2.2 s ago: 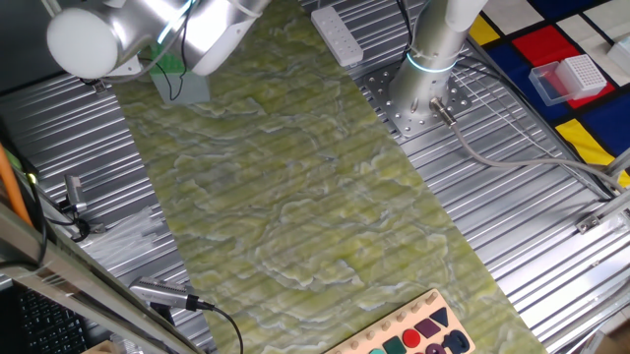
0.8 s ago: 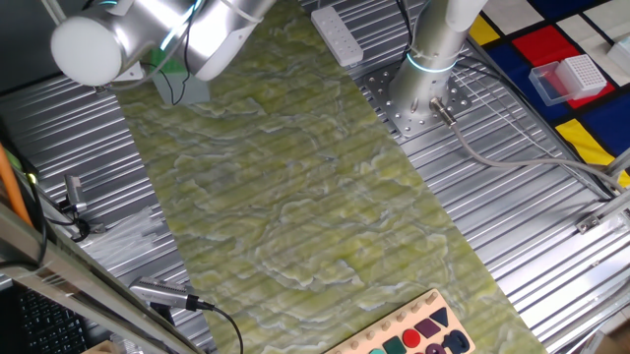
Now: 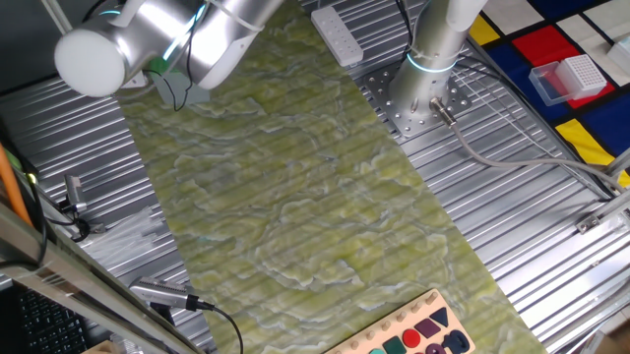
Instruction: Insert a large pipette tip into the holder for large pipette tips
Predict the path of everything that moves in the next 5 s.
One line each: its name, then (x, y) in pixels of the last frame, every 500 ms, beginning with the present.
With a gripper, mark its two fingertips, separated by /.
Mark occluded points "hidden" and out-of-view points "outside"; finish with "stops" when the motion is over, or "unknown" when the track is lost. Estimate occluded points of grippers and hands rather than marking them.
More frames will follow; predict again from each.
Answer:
gripper: (177, 7)/(173, 8) (177, 9)/(173, 9) (177, 11)/(173, 11) (177, 13)/(173, 13) (177, 15)/(173, 15) (178, 17)/(174, 17) (178, 19)/(174, 19) (178, 20)/(174, 21) (180, 20)/(172, 21) (186, 17)/(165, 18) (183, 20)/(179, 19)

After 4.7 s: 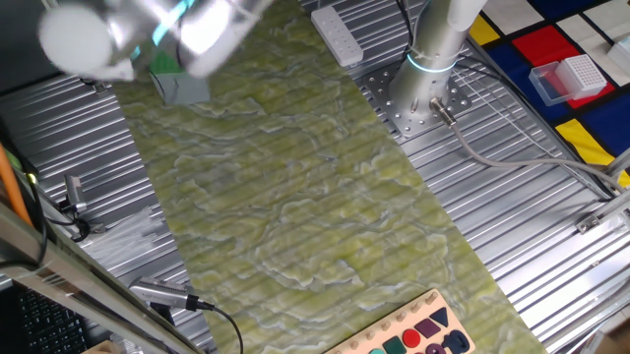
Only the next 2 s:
gripper: (187, 16)/(167, 15) (184, 24)/(183, 24) (197, 46)/(197, 46) (210, 70)/(210, 70) (226, 85)/(226, 85)

